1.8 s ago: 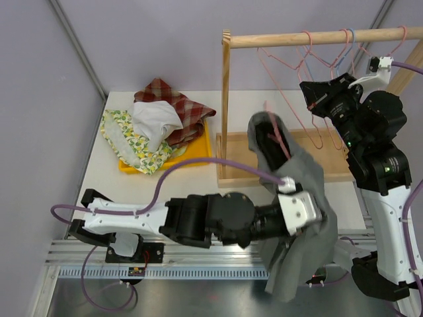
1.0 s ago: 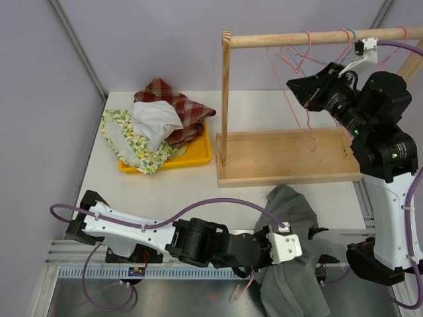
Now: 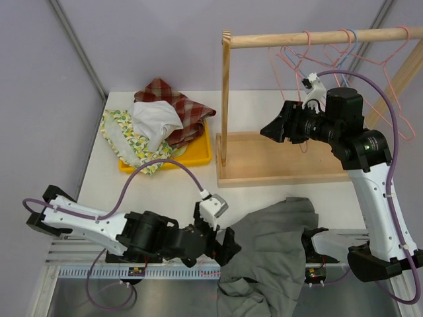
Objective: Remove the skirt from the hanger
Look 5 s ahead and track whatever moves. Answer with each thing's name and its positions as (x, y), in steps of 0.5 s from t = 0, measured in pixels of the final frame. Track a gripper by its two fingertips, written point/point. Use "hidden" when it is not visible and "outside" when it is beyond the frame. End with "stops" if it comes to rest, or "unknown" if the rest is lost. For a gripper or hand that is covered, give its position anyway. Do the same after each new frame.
grey pleated skirt: (264, 261) (264, 261) (264, 261) (264, 261) (265, 261) (265, 261) (254, 247) (243, 234) stops
pink wire hanger: (241, 273) (241, 273) (241, 273) (241, 273) (241, 273) (241, 272) (234, 243) (228, 220) stops
robot's left gripper: (221, 229)/(242, 248) (185, 241)/(209, 244) (195, 231)/(218, 233) (225, 228)/(239, 231) (210, 227)/(233, 230) (220, 237)/(237, 239) (241, 197)/(241, 197) (204, 194)/(227, 197) (171, 201)/(192, 196) (187, 194)/(204, 191) (198, 187)/(212, 186)
robot's right gripper: (262, 131)/(275, 131) (262, 134)/(275, 134) (261, 138)/(275, 139) (263, 140)/(276, 141) (263, 142)/(276, 142) (263, 142)/(276, 142) (265, 142)/(278, 142) (251, 154)/(264, 152) (220, 175)/(233, 173) (219, 175)/(233, 172) (222, 173)/(236, 170)

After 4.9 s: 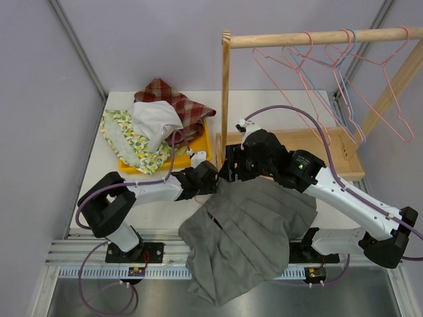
grey pleated skirt: (243, 234) (242, 237) (241, 238) (242, 242) (242, 242) (242, 242) (242, 242) (245, 242) (254, 244) (259, 248) (260, 250)
pink wire hanger: (228, 220) (226, 222) (226, 224) (225, 228) (225, 228) (225, 228) (226, 228) (230, 226) (239, 228) (240, 239) (239, 242)
robot's left gripper: (199, 187)/(213, 187) (191, 190)/(205, 190) (190, 191)/(204, 192) (188, 199)/(205, 203) (199, 194)/(211, 197) (194, 196)/(211, 199) (181, 206)/(198, 207) (194, 198)/(198, 198) (217, 197)/(217, 197) (193, 214)/(200, 215) (176, 244)/(199, 250)
robot's right gripper: (220, 174)/(235, 171) (225, 175)/(240, 171) (225, 175)/(240, 171) (225, 175)/(240, 172) (225, 175)/(240, 172) (226, 176)/(240, 172) (224, 175)/(238, 171) (228, 177)/(242, 174) (229, 179)/(243, 175) (228, 178)/(243, 175) (225, 193)/(242, 190)

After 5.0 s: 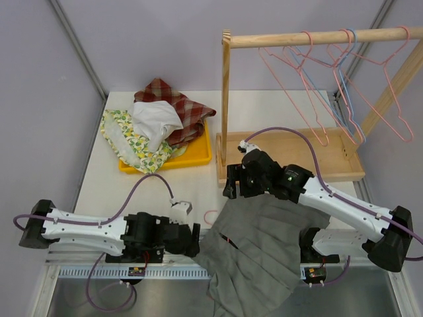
grey pleated skirt: (260, 250) (261, 250) (256, 249) (255, 249) (256, 251) (256, 252) (259, 250) (259, 250) (259, 249) (257, 245) (247, 223)
pink wire hanger: (239, 242) (239, 242) (238, 231) (236, 231) hidden (254, 226) (264, 217) (266, 215) (266, 215) (264, 208) (256, 187)
robot's left gripper: (176, 245)/(199, 250) (196, 262)/(213, 266) (208, 239)/(209, 239) (204, 244)/(204, 245) (218, 233)/(219, 234) (225, 218)/(239, 230) (188, 157)/(213, 161) (228, 176)/(246, 182) (243, 183)/(253, 187) (253, 189)/(253, 189) (248, 160)/(249, 160)
robot's right gripper: (225, 193)/(242, 190) (223, 193)/(241, 191) (213, 216)/(230, 213) (191, 201)/(210, 196) (211, 216)/(230, 211) (232, 213)/(232, 213) (250, 213)/(250, 213) (250, 213)/(250, 213) (250, 211)/(250, 211) (250, 211)/(250, 211) (239, 205)/(239, 205)

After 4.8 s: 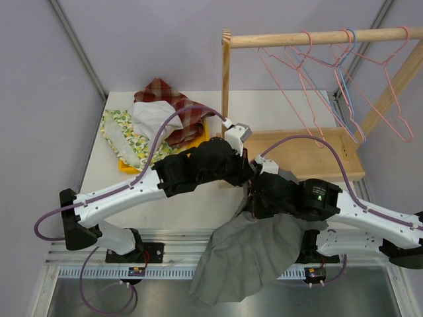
grey pleated skirt: (256, 240) (238, 216) (223, 210) (222, 195) (231, 197) (235, 197) (239, 195) (246, 185) (244, 182) (242, 176) (244, 170)
pink wire hanger: (262, 200) (247, 183) (230, 183) (232, 166) (239, 168) (242, 167) (244, 164) (247, 156) (246, 152) (244, 146) (247, 143)
robot's left gripper: (254, 172)/(254, 172) (237, 149)/(238, 150) (217, 158)/(218, 159) (219, 135)/(220, 135) (226, 143)/(227, 143) (229, 140)/(229, 140) (232, 139)/(233, 139) (237, 136)/(237, 136) (216, 138)/(244, 142) (230, 193)/(254, 206) (243, 193)/(244, 193)
robot's right gripper: (247, 211)/(247, 211) (225, 201)/(248, 199) (236, 174)/(257, 168) (212, 172)/(234, 165) (223, 155)/(243, 152) (230, 154)/(236, 153) (230, 153)/(238, 153) (232, 146)/(238, 146) (241, 147)/(241, 147) (243, 139)/(243, 139) (246, 137)/(246, 137)

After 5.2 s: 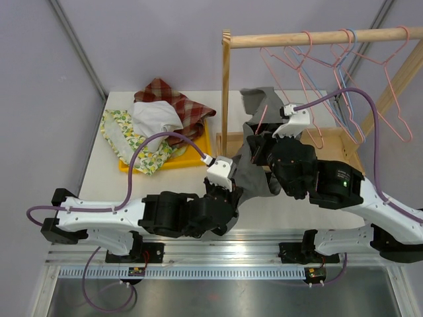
grey pleated skirt: (251, 165) (250, 170) (249, 174) (246, 174) (245, 173) (247, 161) (255, 149) (258, 153) (254, 158) (261, 175) (252, 177)
pink wire hanger: (256, 143) (254, 145) (251, 147) (246, 146) (245, 146) (252, 134) (262, 122) (265, 124) (261, 130) (266, 144) (268, 154)
robot's left gripper: (241, 190)/(242, 190) (244, 193)/(245, 194) (239, 196)/(240, 196) (238, 196)/(239, 196) (242, 222)/(243, 222) (236, 221)/(239, 222) (242, 247)/(242, 247) (235, 215)/(262, 235) (259, 207)/(259, 208) (259, 241)/(259, 241) (254, 237)/(254, 238)
robot's right gripper: (251, 136)/(251, 136) (236, 136)/(257, 137) (242, 137)/(249, 137) (238, 135)/(242, 135) (246, 109)/(246, 109) (252, 105)/(252, 105) (286, 70)/(286, 70) (278, 83)/(278, 83) (270, 84)/(270, 84) (275, 64)/(275, 64) (275, 68)/(275, 68)

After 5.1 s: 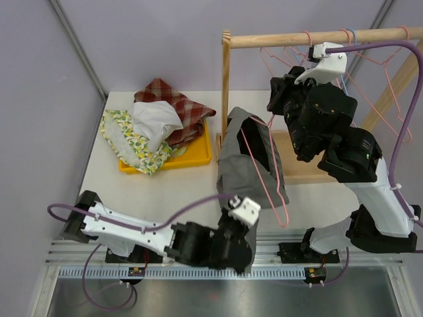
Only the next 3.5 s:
grey pleated skirt: (249, 176) (209, 162) (179, 116) (169, 132) stops
pink wire hanger: (268, 157) (275, 137) (266, 109) (273, 88) (266, 83) (276, 78) (279, 85) (271, 83)
robot's left gripper: (246, 207)/(246, 207) (183, 136)/(183, 136) (146, 46)/(146, 46) (141, 92)/(147, 91) (136, 97)/(159, 92) (133, 95)/(157, 89) (116, 101)/(143, 95) (109, 156)/(135, 148)
robot's right gripper: (275, 79)/(275, 79) (300, 54)/(300, 54) (273, 33)/(273, 33) (284, 18)/(284, 18) (271, 14)/(275, 15) (261, 14)/(286, 19) (258, 64)/(285, 58) (257, 134)/(277, 126)

